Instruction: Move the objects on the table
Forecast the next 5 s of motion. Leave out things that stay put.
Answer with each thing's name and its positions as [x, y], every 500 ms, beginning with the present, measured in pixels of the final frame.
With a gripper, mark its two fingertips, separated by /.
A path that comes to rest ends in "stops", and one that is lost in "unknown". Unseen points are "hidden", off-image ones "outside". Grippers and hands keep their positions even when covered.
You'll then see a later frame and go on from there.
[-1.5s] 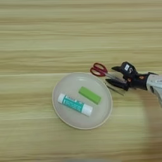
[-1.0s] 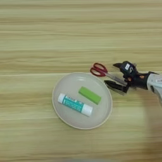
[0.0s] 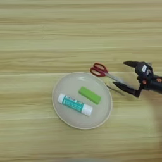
beige round plate: [82, 101] [82, 101] [82, 101] [82, 101] [82, 101] [82, 101] [80, 104] [80, 106] stops
yellow-handled screwdriver: [107, 85] [107, 85] [107, 85] [107, 85] [107, 85] [107, 85] [105, 86] [105, 84] [98, 84] [89, 84] [83, 85]
green rectangular eraser: [90, 95] [90, 95] [90, 95] [90, 95] [90, 95] [90, 95] [88, 98] [88, 100] stops
black robot gripper: [123, 63]/[112, 82] [122, 70]/[113, 90] [121, 77]/[113, 97] [118, 83]/[113, 103] [113, 86]/[112, 101] [113, 88]/[111, 96] [112, 89]/[112, 92] [113, 86]/[112, 88] [106, 86]/[105, 88] [98, 86]/[97, 89] [91, 87]/[91, 90]

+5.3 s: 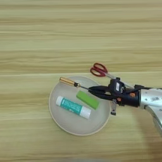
yellow-handled screwdriver: [80, 86] [80, 87] [79, 90] [78, 92] stops
black robot gripper: [89, 88]/[88, 91] [89, 89]/[89, 91] [90, 85]/[89, 90] [91, 80]/[90, 88] [102, 75]/[97, 85] [113, 69]/[103, 83] [117, 67]/[107, 81] [115, 71]/[107, 81] [114, 73]/[108, 81] [112, 75]/[108, 81] [111, 76]/[108, 81]

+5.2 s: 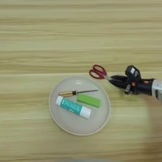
red-handled scissors: [111, 79] [108, 78] [108, 70] [102, 74] [93, 85] [90, 90] [88, 93] stops
black robot gripper: [110, 77]/[109, 80] [108, 76]/[106, 80] [107, 68]/[105, 72] [101, 72]/[100, 77] [93, 83]/[92, 88] [91, 84]/[89, 91] [90, 82]/[87, 93] [88, 83]/[84, 100] [85, 84]/[82, 107] [82, 88]/[78, 116] [78, 96]/[76, 121]

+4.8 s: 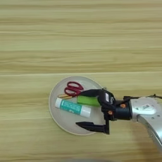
teal and white glue stick: [73, 108] [73, 109] [73, 108] [73, 106] [76, 94] [86, 74] [98, 65] [109, 65] [113, 71] [113, 72] [113, 72]
black robot gripper: [79, 94]/[76, 123] [78, 99]/[76, 119] [77, 102]/[76, 115] [78, 101]/[77, 112] [80, 90]/[79, 101] [91, 71]/[88, 80] [103, 63]/[99, 71] [114, 64]/[110, 71] [118, 69]/[114, 76] [118, 70]/[114, 77] [119, 72]/[112, 80]

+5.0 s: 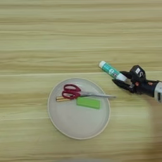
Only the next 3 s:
black robot gripper: [119, 72]/[112, 80] [119, 68]/[110, 80] [119, 60]/[107, 76] [114, 55]/[102, 73] [107, 64]/[100, 88] [99, 80]/[100, 111] [92, 97]/[99, 135]

